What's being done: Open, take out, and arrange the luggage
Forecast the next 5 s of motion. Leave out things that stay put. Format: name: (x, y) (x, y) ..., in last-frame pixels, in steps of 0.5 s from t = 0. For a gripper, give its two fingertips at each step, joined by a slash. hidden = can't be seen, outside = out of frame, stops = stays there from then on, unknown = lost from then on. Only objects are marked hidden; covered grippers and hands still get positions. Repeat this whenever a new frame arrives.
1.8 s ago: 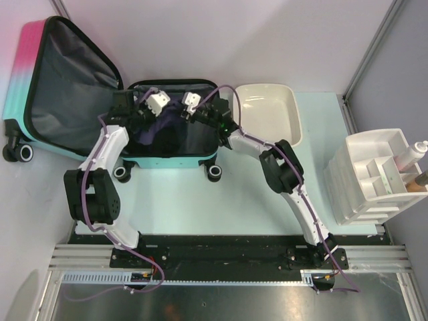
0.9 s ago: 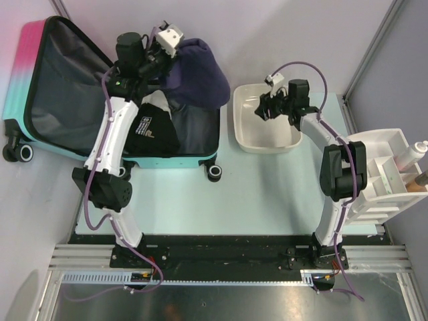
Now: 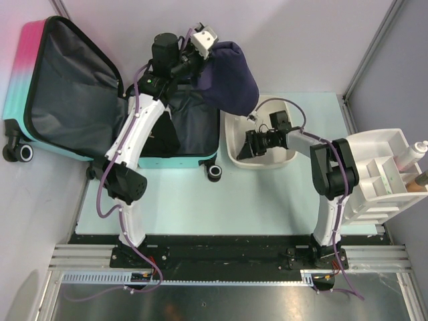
navy folded garment: (228, 79) (233, 81) (238, 83) (244, 90) (251, 105) (254, 116) (257, 123) (261, 130) stops
robot's left gripper: (211, 53)/(213, 55) (215, 53)/(217, 55) (229, 60)/(230, 63) (236, 74)/(237, 77) (249, 103)/(249, 106) (257, 142)/(257, 144) (257, 146)/(257, 149) (259, 137)/(259, 156) (241, 94)/(250, 117) (145, 107)/(164, 112) (128, 121)/(146, 117)
robot's right gripper: (237, 158)/(242, 157) (252, 122)/(262, 125) (256, 111)/(269, 96) (265, 69)/(266, 68) (265, 75)/(266, 74) (266, 106)/(281, 94) (271, 94)/(290, 84) (272, 77)/(290, 69) (260, 123)/(272, 119) (249, 147)/(260, 144) (241, 116)/(252, 110)

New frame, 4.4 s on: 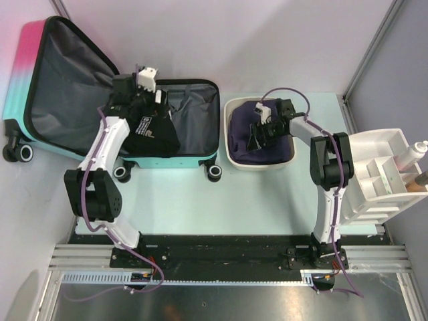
black printed garment: (150, 132) (150, 132) (150, 132) (150, 132) (150, 131) (149, 129) (150, 130) (150, 130) (150, 130) (151, 130) (162, 121)
robot's left gripper: (151, 101)/(170, 107) (127, 117)/(146, 115) (136, 132)/(150, 127) (145, 129)/(148, 128) (156, 111)/(156, 111) (143, 117)/(143, 117) (128, 142)/(128, 142) (128, 143)/(128, 143) (129, 144)/(129, 144) (123, 146)/(141, 144) (115, 133)/(137, 131)
robot's right gripper: (248, 150)/(258, 146) (244, 121)/(255, 115) (240, 113)/(251, 106) (236, 110)/(248, 104) (228, 111)/(239, 104) (203, 119)/(213, 117) (173, 125)/(184, 125) (162, 133)/(171, 132) (156, 138)/(162, 136) (160, 133)/(160, 133) (171, 106)/(171, 106)

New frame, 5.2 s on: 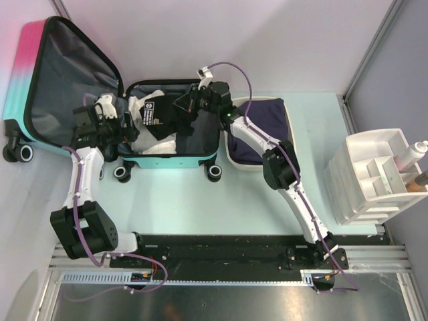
black printed garment: (168, 116) (205, 89) (252, 93) (251, 117) (257, 126) (262, 132) stops
grey garment: (150, 131) (150, 131) (150, 131) (150, 131) (150, 131) (150, 131) (150, 130) (149, 128) (164, 110) (211, 101) (249, 114)
robot's left gripper: (117, 133)/(138, 131) (120, 121)/(141, 121) (138, 114)/(157, 116) (143, 112)/(162, 113) (142, 113)/(162, 115) (147, 118)/(165, 125) (150, 130)/(164, 141) (155, 129)/(155, 129) (168, 105)/(168, 105) (220, 88)/(220, 88) (261, 117)/(263, 119)
robot's right gripper: (175, 102)/(175, 102) (215, 65)/(215, 65) (254, 69)/(254, 69) (258, 98)/(258, 98) (264, 132)/(274, 135) (262, 117)/(278, 114) (252, 139)/(264, 139) (250, 132)/(262, 133) (235, 108)/(244, 113) (248, 96)/(257, 106) (290, 88)/(306, 98)

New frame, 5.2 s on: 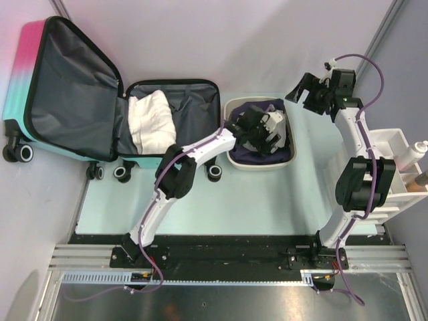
white towel: (152, 123) (152, 123) (152, 123) (153, 124) (161, 121) (180, 108) (202, 97) (223, 97) (239, 96) (258, 134) (258, 134)
robot's left gripper: (259, 134)/(270, 148) (198, 78)/(215, 90) (156, 124)/(173, 133) (157, 134)/(164, 140) (154, 104)/(154, 104) (154, 77)/(154, 77) (200, 85)/(200, 85) (224, 77)/(224, 77) (252, 91)/(252, 91) (250, 116)/(260, 130) (164, 130)/(177, 136)
robot's right gripper: (287, 97)/(304, 106) (259, 117)/(274, 118) (257, 134)/(272, 136) (258, 133)/(273, 135) (258, 132)/(273, 134) (255, 123)/(268, 127) (241, 105)/(250, 111) (260, 100)/(269, 109) (282, 93)/(294, 101) (269, 107)/(283, 110) (253, 136)/(267, 133)

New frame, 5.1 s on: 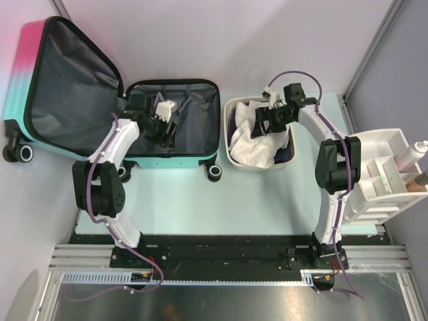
robot's left gripper: (163, 141)/(175, 146) (170, 155)/(176, 157) (170, 115)/(178, 117) (203, 148)/(207, 151) (206, 151)/(209, 152) (193, 121)/(203, 124) (164, 110)/(177, 113) (124, 102)/(140, 102) (122, 108)/(132, 109) (136, 151)/(143, 152) (144, 151)/(150, 153)
robot's right gripper: (253, 137)/(267, 134) (253, 136)/(267, 134) (254, 136)/(268, 134) (256, 135)/(269, 134) (258, 135)/(271, 134) (258, 135)/(272, 134) (258, 122)/(273, 119) (225, 106)/(241, 101) (207, 122)/(222, 116) stops

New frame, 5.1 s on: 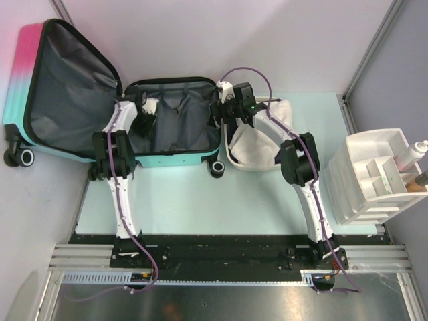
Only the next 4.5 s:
robot's left gripper: (145, 137)/(152, 139) (144, 114)/(155, 116) (124, 83)/(140, 86) (110, 83)/(129, 84) (108, 95)/(125, 96) (110, 86)/(127, 88) (94, 78)/(113, 73) (107, 70)/(107, 70) (109, 70)/(109, 70) (112, 65)/(112, 65)
robot's right gripper: (209, 125)/(222, 117) (212, 123)/(225, 115) (215, 104)/(231, 100) (207, 106)/(221, 101) (211, 105)/(218, 102) (210, 104)/(217, 102) (210, 104)/(217, 102) (210, 104)/(216, 102) (211, 106)/(218, 104) (214, 107)/(221, 105)

